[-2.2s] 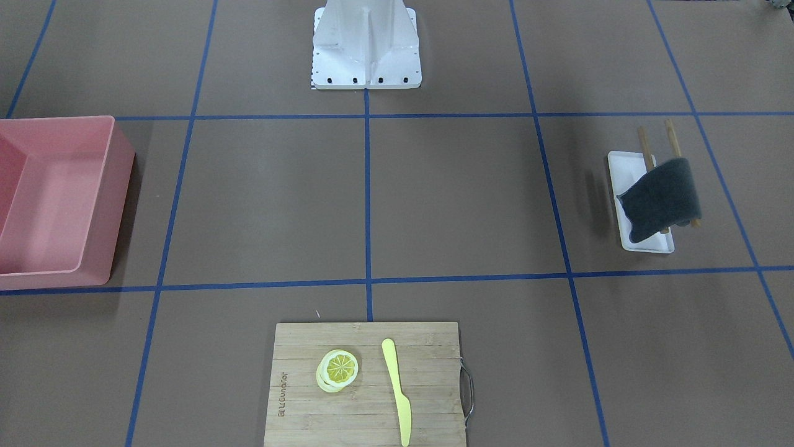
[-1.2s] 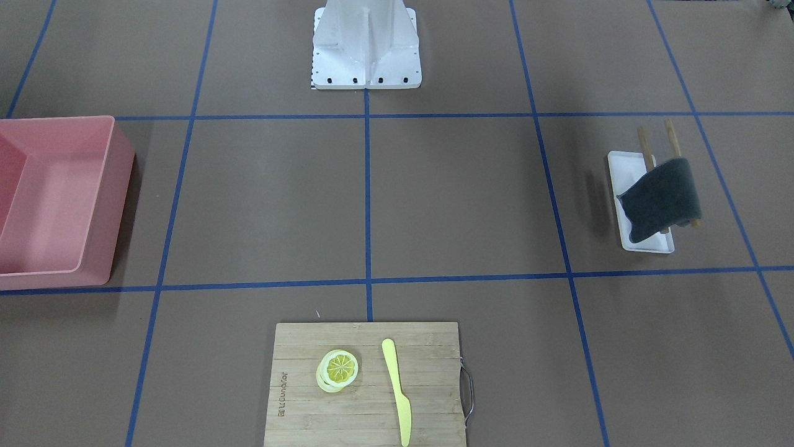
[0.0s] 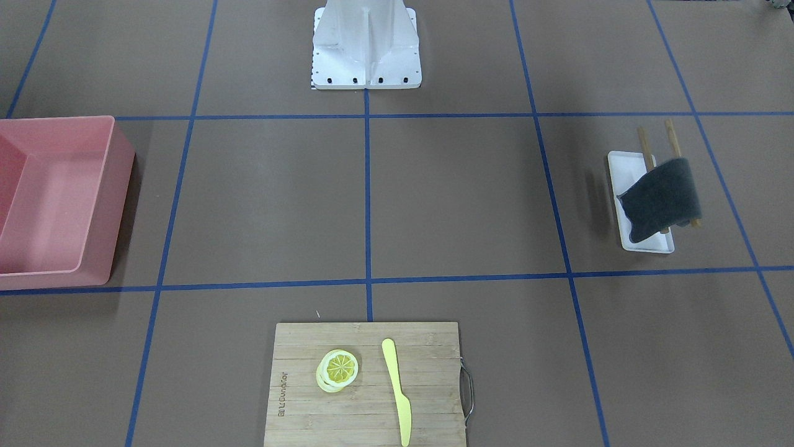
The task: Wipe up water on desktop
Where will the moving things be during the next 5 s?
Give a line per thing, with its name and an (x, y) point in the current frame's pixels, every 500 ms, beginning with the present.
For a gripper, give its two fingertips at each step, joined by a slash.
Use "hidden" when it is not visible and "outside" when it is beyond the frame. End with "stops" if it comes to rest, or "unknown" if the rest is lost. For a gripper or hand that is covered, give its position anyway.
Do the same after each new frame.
robot's left gripper: outside outside outside outside outside/(767, 168) (757, 171)/(719, 167) (739, 184)/(704, 179) (719, 186)/(684, 180) (698, 189)/(681, 185) (691, 189)/(683, 187) (689, 186)/(688, 185)

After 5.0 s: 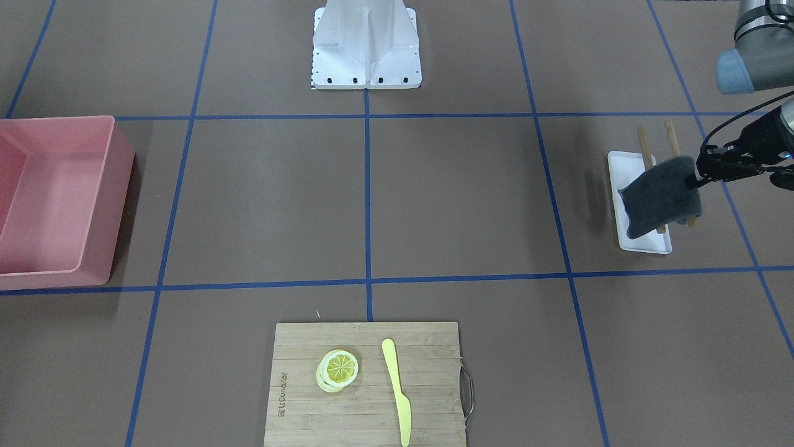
dark grey cloth: (660, 195) (675, 185) (690, 176) (651, 179) (560, 194) (469, 208) (406, 211) (374, 210) (354, 211) (342, 212) (341, 213)
robot's left gripper: (689, 186)/(688, 186) (725, 173)/(724, 173) (744, 151)/(743, 151) (677, 156)/(677, 156) (556, 181)/(555, 182) (473, 195)/(472, 195) (409, 199)/(408, 200) (370, 201)/(369, 202) (355, 207)/(354, 208) (342, 197)/(341, 198) (341, 196)/(340, 197)
robot's right gripper: outside outside outside outside (62, 209)/(4, 246) (196, 204)/(150, 245) (304, 176)/(268, 217) (333, 164)/(299, 205) (337, 162)/(306, 200) (335, 167)/(309, 200) (330, 179)/(315, 197)

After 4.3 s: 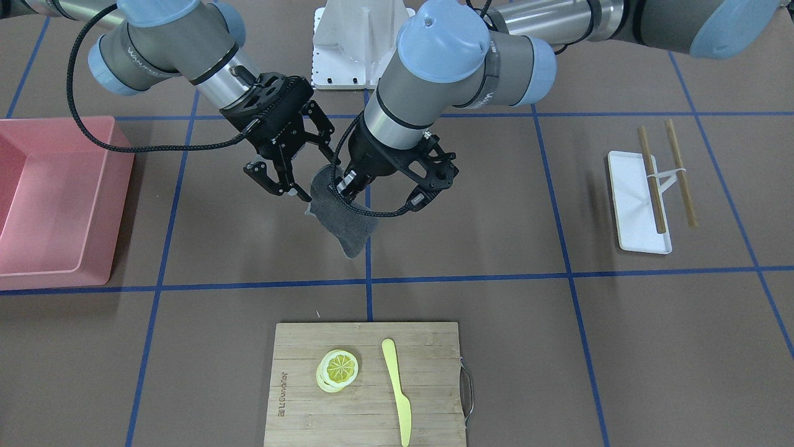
dark grey cloth: (342, 211) (341, 213) (340, 214) (340, 215) (328, 217) (298, 222) (269, 227) (235, 239) (201, 253) (202, 246) (220, 229)
robot's left gripper: (346, 200)/(345, 201) (341, 196)/(340, 197) (344, 199)/(343, 200) (345, 200)/(344, 201) (350, 199)/(336, 210) (371, 196)/(334, 221) (451, 212)/(407, 223) (551, 222)/(497, 221) (635, 230)/(580, 231) (658, 242)/(605, 248) (666, 248)/(613, 255)
robot's right gripper: (336, 164)/(308, 200) (333, 172)/(311, 200) (324, 186)/(319, 191) (319, 186)/(315, 190) (316, 186)/(316, 187) (309, 186)/(308, 187) (258, 196)/(257, 197) (193, 215)/(192, 215) (162, 224)/(161, 225) (187, 208)/(186, 209) (235, 179)/(235, 179)

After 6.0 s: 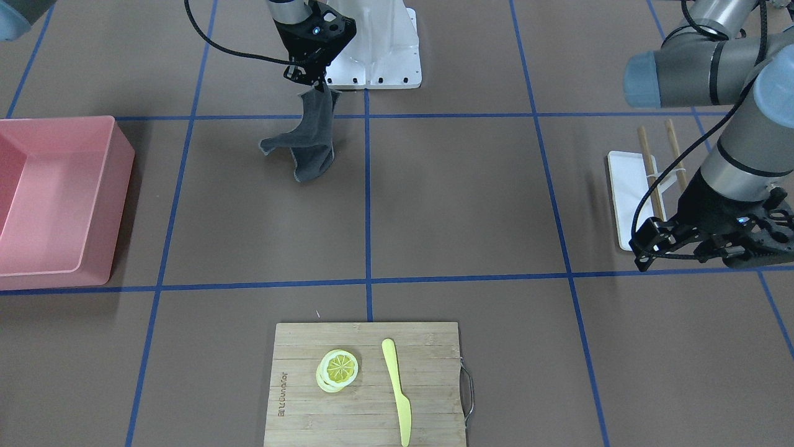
dark grey cloth: (305, 139) (324, 142) (294, 179) (257, 219) (231, 248) (221, 261) (217, 225) (221, 192) (230, 173) (236, 162) (219, 208)
robot's right gripper: (322, 90)/(322, 91) (328, 100)/(327, 100) (294, 159)/(293, 160) (232, 223)/(232, 224) (159, 269)/(158, 270) (185, 255)/(184, 256) (215, 196)/(214, 196) (203, 140)/(202, 141) (231, 111)/(231, 111) (248, 172)/(247, 173) (233, 232)/(232, 233)

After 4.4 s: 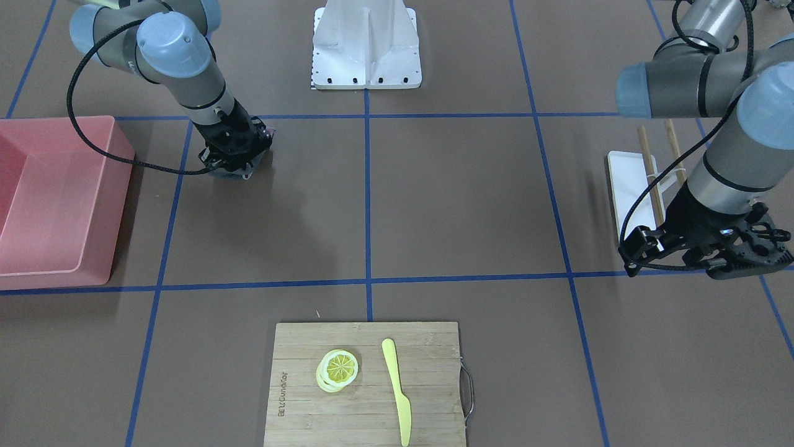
dark grey cloth: (238, 156) (221, 203) (204, 249) (187, 296) (96, 245) (31, 207) (42, 216) (54, 225) (60, 230) stops
robot's left gripper: (685, 264)/(631, 271) (684, 267)/(630, 274) (683, 268)/(629, 276) (682, 268)/(628, 275) (681, 268)/(627, 275) (681, 266)/(627, 273) (682, 264)/(628, 270) (712, 245)/(658, 251) outside/(780, 214) outside outside
robot's right gripper: (249, 164)/(248, 165) (235, 226)/(234, 227) (212, 255)/(211, 256) (160, 244)/(159, 245) (49, 180)/(47, 181) outside outside outside outside outside outside

